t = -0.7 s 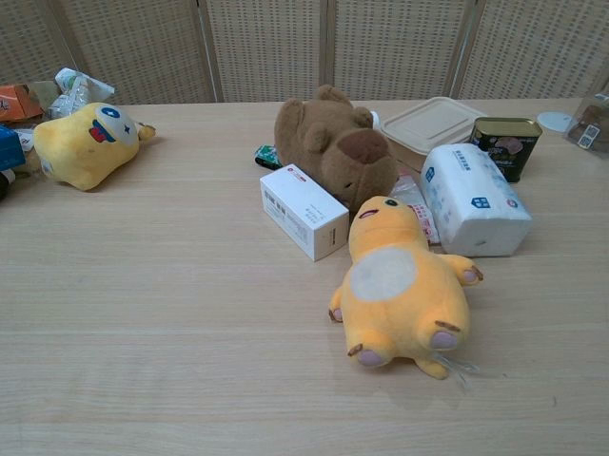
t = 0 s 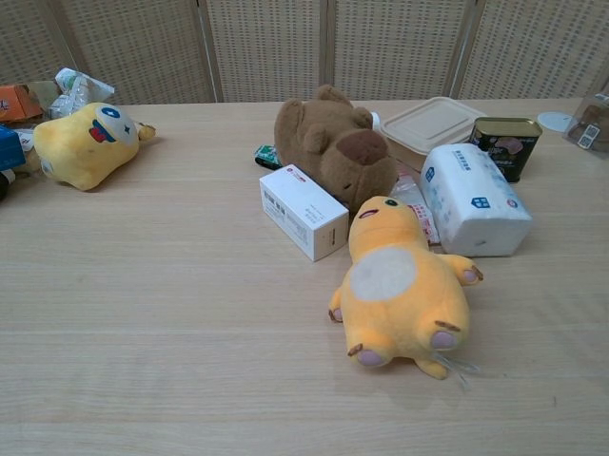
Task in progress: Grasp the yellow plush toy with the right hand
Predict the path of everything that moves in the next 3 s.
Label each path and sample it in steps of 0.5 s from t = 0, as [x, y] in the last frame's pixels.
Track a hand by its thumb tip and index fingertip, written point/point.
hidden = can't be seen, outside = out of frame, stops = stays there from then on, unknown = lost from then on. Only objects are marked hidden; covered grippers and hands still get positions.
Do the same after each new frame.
yellow plush toy with white belly: [402, 289] [402, 289] [402, 289] [402, 289] [423, 287] [457, 265] [464, 226]
right robot hand: outside [607, 258]/[522, 180] [557, 310]/[419, 253] [489, 329]/[352, 300] [474, 347]/[381, 329] [480, 332]/[453, 312] [493, 297]/[468, 276]

